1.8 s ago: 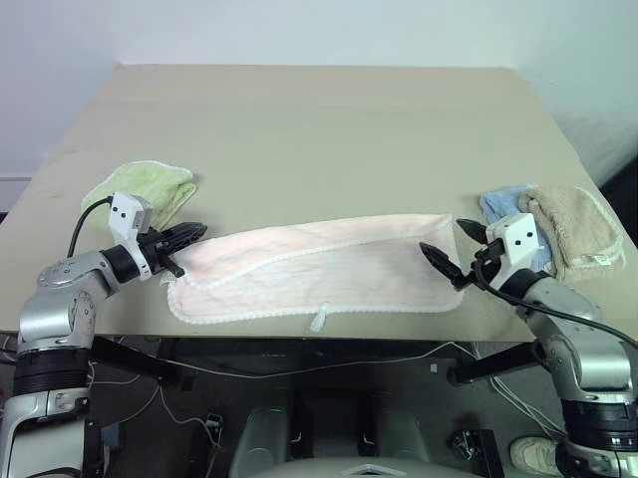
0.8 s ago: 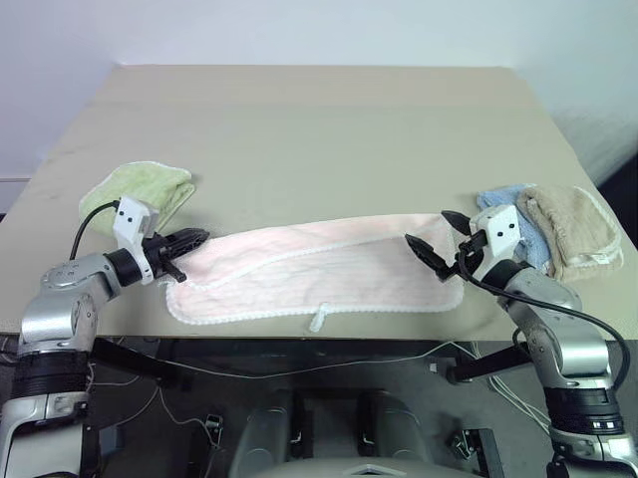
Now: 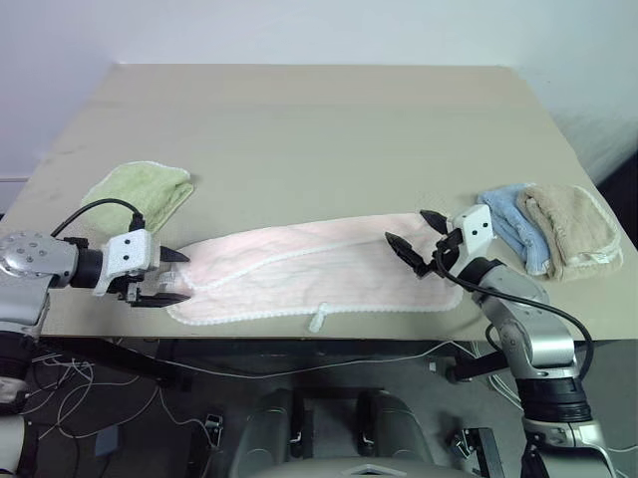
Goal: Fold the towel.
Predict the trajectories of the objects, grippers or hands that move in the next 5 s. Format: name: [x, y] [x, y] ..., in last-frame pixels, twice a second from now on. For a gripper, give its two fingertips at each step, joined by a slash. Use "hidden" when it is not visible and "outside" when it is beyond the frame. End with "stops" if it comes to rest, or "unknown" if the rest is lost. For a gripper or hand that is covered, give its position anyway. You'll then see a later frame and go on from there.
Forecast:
pink towel: [315, 271] [315, 271] [315, 271] [315, 271] [315, 271] [315, 270] [315, 270] [313, 270] [312, 270] [312, 267] [316, 198]
left gripper: [190, 260]/[191, 297] [198, 257]/[195, 295] [206, 255]/[198, 293] [204, 245]/[197, 284] [201, 265]/[196, 279] [195, 255]/[194, 264] [193, 240]/[196, 248] [197, 243]/[200, 251] [200, 245]/[203, 253] [201, 231]/[205, 238] [178, 137]/[183, 141]
right gripper: [385, 232]/[420, 210] [388, 235]/[423, 213] [391, 237]/[427, 216] [391, 237]/[427, 216] [390, 235]/[426, 214] [390, 235]/[426, 213] [393, 235]/[426, 208] [409, 236]/[430, 209] [426, 236]/[435, 209] [432, 221]/[431, 212] [461, 146]/[460, 140]

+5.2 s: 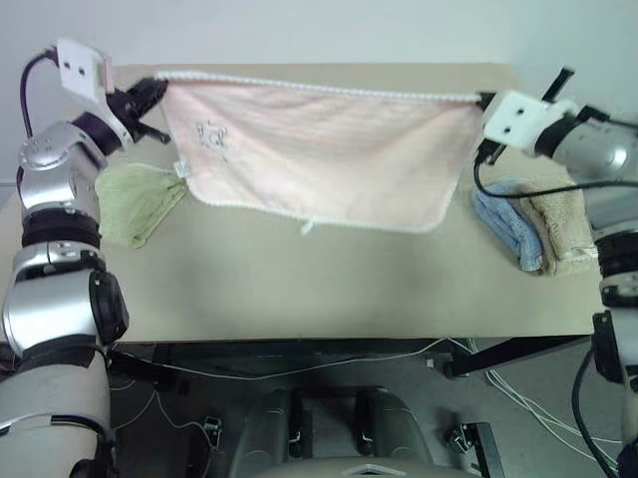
pink towel: [319, 152] [327, 178] [323, 244] [323, 232] [322, 228] [321, 227] [321, 227] [321, 227] [322, 227] [329, 226] [332, 226]
left gripper: [162, 80]/[167, 84] [169, 183]/[173, 187] [159, 264]/[166, 270] [181, 215]/[186, 218] [188, 208]/[199, 217] [167, 203]/[200, 223] [195, 208]/[222, 233] [250, 243]/[265, 278] [253, 246]/[268, 282] [255, 249]/[270, 284] [257, 252]/[272, 287]
right gripper: [477, 102]/[477, 95] [489, 182]/[490, 178] [485, 279]/[487, 271] [457, 218]/[459, 212] [437, 201]/[444, 187] [442, 192]/[474, 149] [420, 241]/[454, 233] [424, 234]/[423, 226] [435, 232]/[434, 224] [443, 230]/[444, 221] [412, 230]/[420, 218]

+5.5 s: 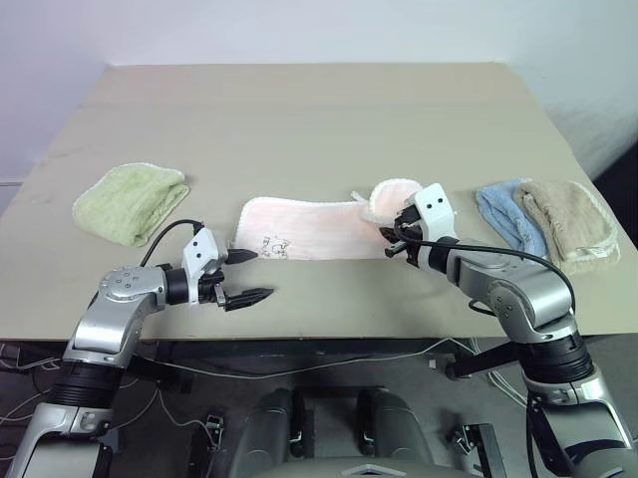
pink towel: [336, 226] [336, 226] [336, 227] [335, 229] [353, 231] [348, 231] [330, 227] [324, 221] [340, 215] [357, 221] [355, 227]
left gripper: [258, 255]/[274, 290] [261, 257]/[277, 291] [252, 260]/[277, 266] [261, 261]/[267, 256] [262, 253]/[276, 232] [262, 253]/[269, 237] [239, 245]/[244, 234] [261, 218]/[266, 211] [330, 198]/[335, 194] [397, 231]/[401, 229] [394, 226]/[410, 242]
right gripper: [380, 229]/[397, 214] [363, 236]/[390, 218] [381, 214]/[392, 208] [365, 228]/[373, 220] [379, 195]/[390, 186] [381, 204]/[391, 195] [380, 207]/[391, 199] [385, 204]/[396, 196] [393, 197]/[405, 190] [442, 167]/[456, 162] [439, 171]/[454, 166]

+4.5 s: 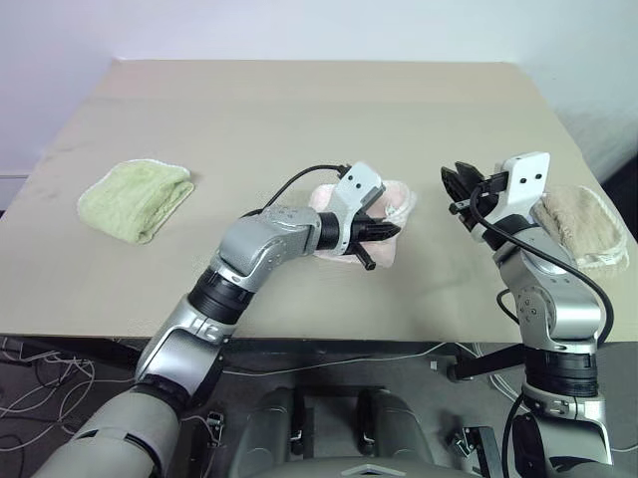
pink towel: [357, 221] [355, 227] [354, 228] [351, 229] [349, 229] [349, 229] [365, 231] [373, 232] [373, 225] [167, 106] [139, 172]
left gripper: [397, 231]/[401, 229] [394, 226]/[410, 242] [324, 183]/[348, 191] [340, 227]/[344, 229] [318, 202]/[323, 202] [301, 221]/[307, 218] [345, 242]/[357, 234] [350, 249]/[358, 244] [342, 236]/[349, 229] [153, 109]/[157, 100] [132, 204]/[137, 193]
right gripper: [442, 167]/[456, 162] [439, 171]/[454, 166] [411, 191]/[416, 187] [365, 235]/[369, 231] [370, 235]/[374, 231] [387, 219]/[391, 215] [391, 211]/[395, 207] [396, 211]/[400, 207] [398, 210]/[402, 206] [413, 189]/[418, 185] [408, 191]/[413, 186]

